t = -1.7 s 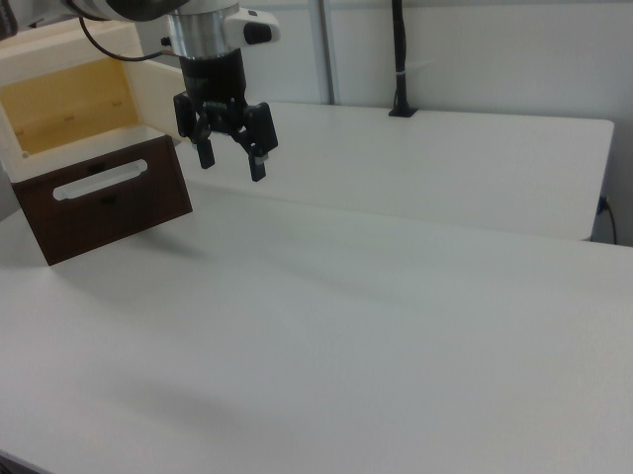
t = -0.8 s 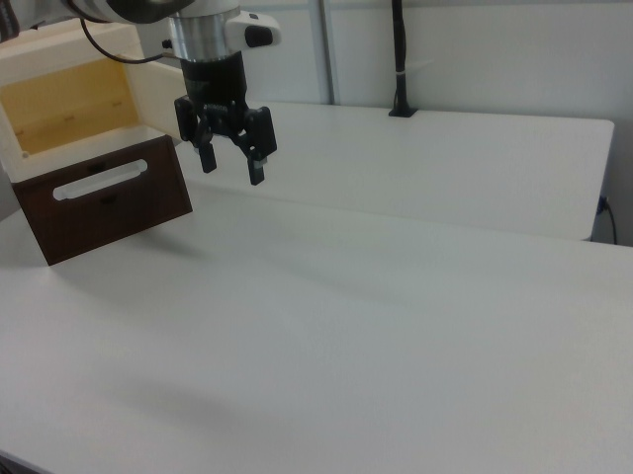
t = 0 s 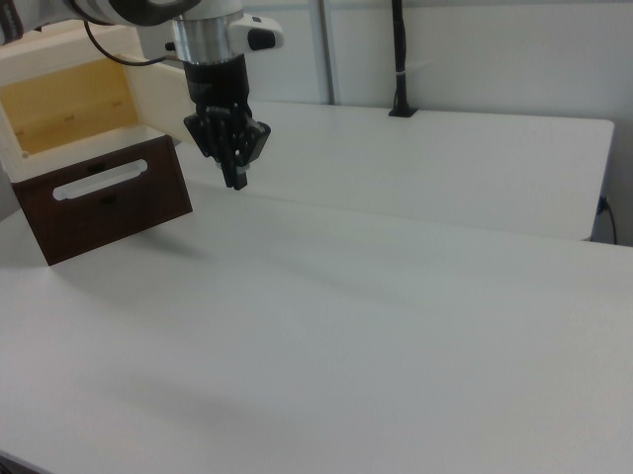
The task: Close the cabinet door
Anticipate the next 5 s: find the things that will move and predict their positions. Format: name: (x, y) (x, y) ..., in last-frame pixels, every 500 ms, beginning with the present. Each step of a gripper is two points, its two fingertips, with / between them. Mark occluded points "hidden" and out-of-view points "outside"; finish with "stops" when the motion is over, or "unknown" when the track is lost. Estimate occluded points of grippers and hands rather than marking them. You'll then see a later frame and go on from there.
cream cabinet door with orange handle: (166, 100) (166, 100) (166, 100) (166, 100) (166, 100) (153, 103) (131, 107) (109, 112) (97, 113) (90, 112) (84, 111)
gripper: (242, 188)/(234, 186) (233, 165)/(232, 165) (227, 111)/(226, 110) (218, 72)/(216, 72) (205, 56)/(204, 55) (204, 65)/(202, 64) (168, 109)/(168, 109) (131, 121)/(130, 121) (108, 124)/(107, 124) (84, 128)/(83, 128) (64, 136)/(63, 136)

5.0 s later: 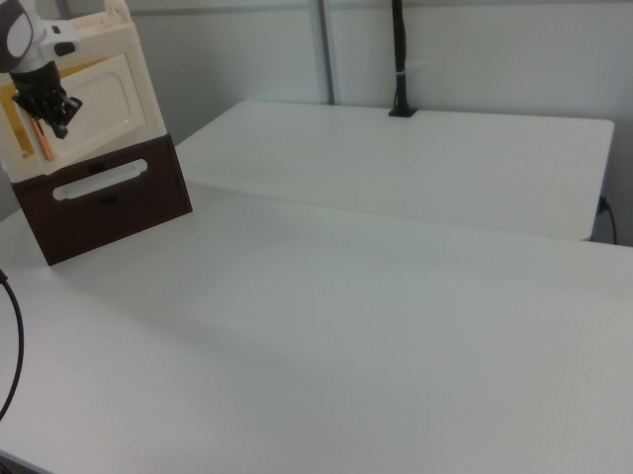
cream cabinet door with orange handle: (84, 112) (79, 109) (76, 107) stops
gripper: (65, 136)/(64, 135) (65, 145)/(64, 144) (64, 150)/(63, 149) (64, 150)/(63, 149) (59, 146)/(58, 146) (58, 147)/(57, 146) (65, 146)/(64, 146) (113, 167)/(112, 167) (165, 195)/(148, 192) (202, 194)/(160, 187) (217, 195)/(174, 187)

